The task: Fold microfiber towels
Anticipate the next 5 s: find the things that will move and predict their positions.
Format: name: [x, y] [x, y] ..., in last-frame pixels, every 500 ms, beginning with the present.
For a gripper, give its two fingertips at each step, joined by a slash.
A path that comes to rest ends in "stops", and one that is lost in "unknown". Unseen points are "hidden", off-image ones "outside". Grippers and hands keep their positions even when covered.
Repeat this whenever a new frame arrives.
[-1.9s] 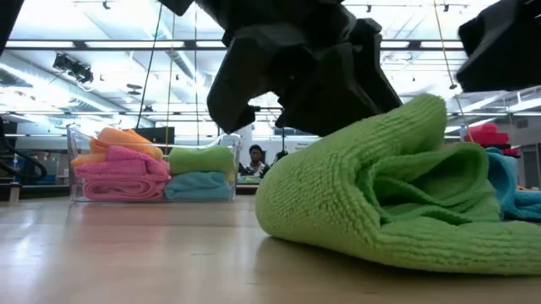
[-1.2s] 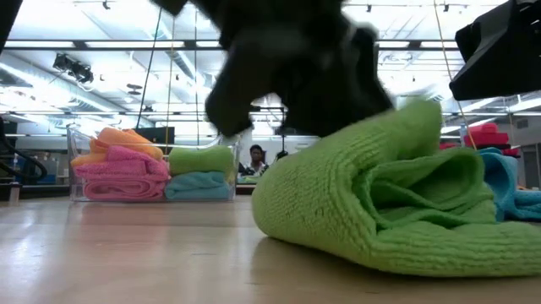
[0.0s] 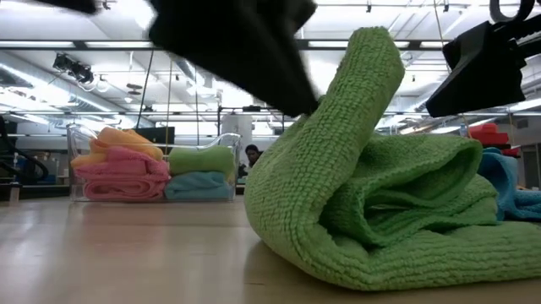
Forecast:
green microfiber towel: [393, 193] [402, 215] [407, 207] [360, 204] [297, 198] [276, 191] [298, 191] [295, 189] [294, 187] [301, 189] [315, 194]
robot's left gripper: [315, 104]/[299, 106] [390, 184]/[382, 200] [382, 193]/[378, 204] [329, 221]/[327, 224] [245, 201]/[242, 203] [281, 152]/[272, 157] [308, 141]/[304, 146] [271, 91]/[261, 91] [230, 151]/[221, 154] [196, 137]/[188, 138] [197, 136]/[191, 136]
robot's right gripper: outside/[430, 111] outside/[428, 100] [508, 47]/[399, 70] [493, 108]/[401, 102] [425, 126]/[369, 114] [358, 141]/[322, 131] [340, 118]/[302, 119] [345, 127]/[308, 119] [329, 119]/[282, 99] [345, 218]/[291, 162] [394, 238]/[321, 180]

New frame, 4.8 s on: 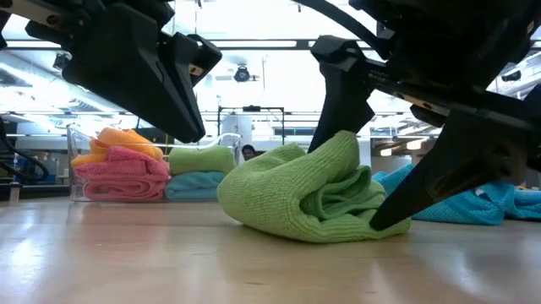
green microfiber towel: [310, 193] [322, 195] [331, 193] [336, 161] [333, 131] [335, 126] [354, 78] [359, 56] [361, 43] [362, 30] [295, 58]
robot's left gripper: [198, 136]/[191, 136] [197, 136]/[191, 137] [198, 112]/[193, 112] [240, 88]/[214, 93] [266, 100]/[241, 107] [279, 104]/[268, 113] [323, 66]/[319, 59] [348, 33]/[347, 26] [354, 26]/[353, 18] [357, 19]/[357, 13] [293, 68]/[291, 66]
robot's right gripper: [374, 225]/[309, 169] [387, 236]/[331, 195] [370, 229]/[365, 226] [366, 147]/[363, 146] [352, 114]/[350, 115] [350, 92]/[348, 93] [344, 50]/[343, 52] [350, 8]/[348, 11] outside outside outside/[351, 16]

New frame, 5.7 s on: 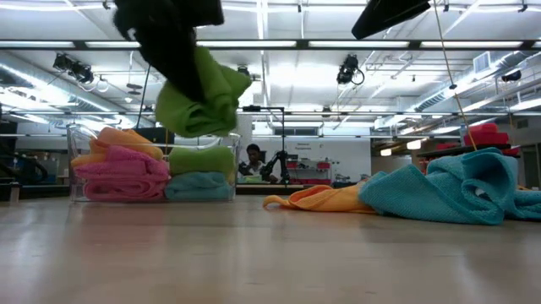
green microfiber towel: [201, 96] [204, 95] [206, 93] [198, 103] [199, 113] [196, 129] [197, 119] [197, 108] [198, 107] [197, 124] [195, 140]
robot's left gripper: [209, 106]/[207, 105] [204, 113]/[204, 111] [209, 96]/[209, 98] [199, 97]/[198, 102] [201, 117]/[199, 123] [200, 128]/[199, 134] [198, 119]/[197, 121] [200, 117]/[199, 116] [200, 109]/[201, 104] [181, 148]/[182, 144] [195, 150]/[194, 145]
robot's right gripper: [381, 16]/[357, 35] [373, 29]/[354, 42] [372, 108]/[356, 107] [370, 108]/[354, 108] [366, 104]/[351, 104] [364, 100]/[349, 102] [365, 102]/[350, 103] [368, 102]/[351, 102] [380, 98]/[359, 98] [384, 96]/[361, 98] [382, 93]/[360, 96]

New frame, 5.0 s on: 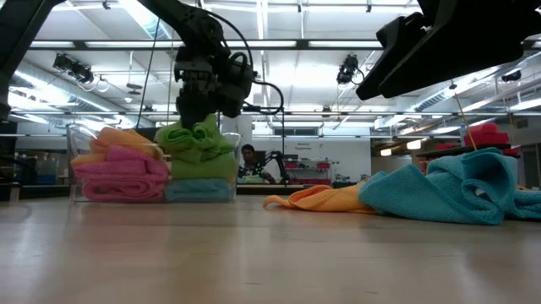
green microfiber towel: [195, 140] [201, 143] [203, 140] [209, 134] [210, 138] stops
robot's left gripper: [195, 150]/[194, 145] [201, 164]/[199, 155] [201, 152]/[200, 138] [217, 143]/[216, 129] [215, 148]/[216, 131] [213, 148]/[215, 133] [211, 135]/[211, 125] [211, 121]/[206, 115] [219, 114]/[207, 112] [219, 140]/[210, 140] [212, 123]/[208, 121]

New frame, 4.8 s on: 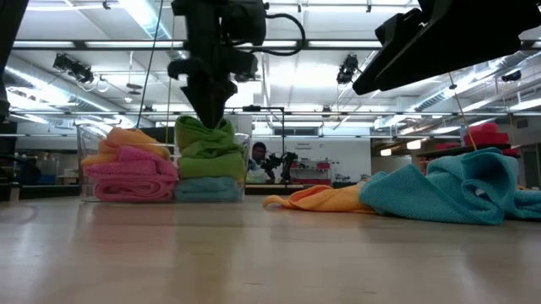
blue microfiber towel: [456, 190] [456, 190] [456, 190] [457, 190] [458, 189] [460, 188] [460, 180] [461, 169] [435, 107] [370, 52] [390, 42]
robot's left gripper: [216, 131]/[209, 131] [204, 120]/[204, 117] [190, 107]/[189, 103] [188, 81]/[181, 79] [194, 67]/[187, 64] [196, 67]/[190, 63] [216, 71]/[211, 69] [230, 58]/[226, 57] [223, 65]/[217, 65] [209, 61]/[194, 60] [243, 36]/[236, 43]
robot's right gripper: [378, 86]/[356, 91] [375, 125]/[358, 121] [364, 169]/[356, 161] [437, 180]/[413, 173] [532, 135]/[480, 133] [527, 135]/[479, 122] [508, 167]/[471, 148] [471, 135]/[469, 134] outside outside outside

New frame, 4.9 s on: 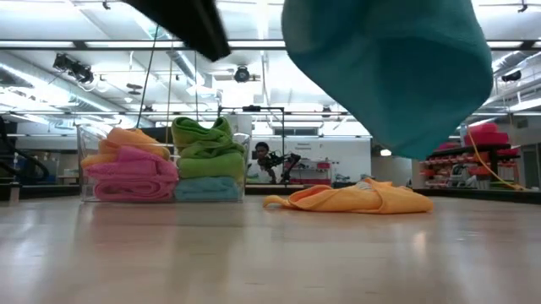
blue microfiber towel: [391, 41] [382, 45] [369, 46] [330, 62] [323, 108] [325, 161] [325, 189] [325, 204] [338, 205] [353, 204] [357, 211]
robot's left gripper: [230, 52]/[220, 57] outside [316, 3]/[319, 3] outside outside [169, 52]/[166, 52] [178, 120]/[176, 123] [194, 150]/[193, 153] [173, 132]/[162, 149] [239, 139]/[229, 152] [261, 145]/[256, 154]
robot's right gripper: outside outside outside outside outside [443, 38]/[442, 38] [413, 102]/[412, 101] [389, 143]/[386, 140] [392, 140]/[382, 130] [409, 133]/[398, 123] [436, 148]/[415, 139]

